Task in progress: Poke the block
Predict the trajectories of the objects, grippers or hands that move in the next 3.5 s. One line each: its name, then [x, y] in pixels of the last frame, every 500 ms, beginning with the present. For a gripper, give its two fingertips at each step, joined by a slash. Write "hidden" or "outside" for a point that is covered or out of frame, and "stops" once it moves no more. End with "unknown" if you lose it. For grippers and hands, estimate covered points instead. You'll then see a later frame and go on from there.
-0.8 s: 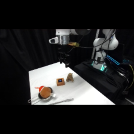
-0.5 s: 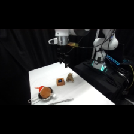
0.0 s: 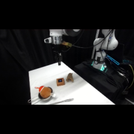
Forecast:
black two-finger robot gripper: [57, 62]/[59, 65] [56, 67]/[57, 68] [57, 72]/[58, 73] [59, 77]/[60, 77] [61, 79]/[62, 80] [61, 78]/[62, 79] [60, 72]/[62, 75] [59, 65]/[63, 69]

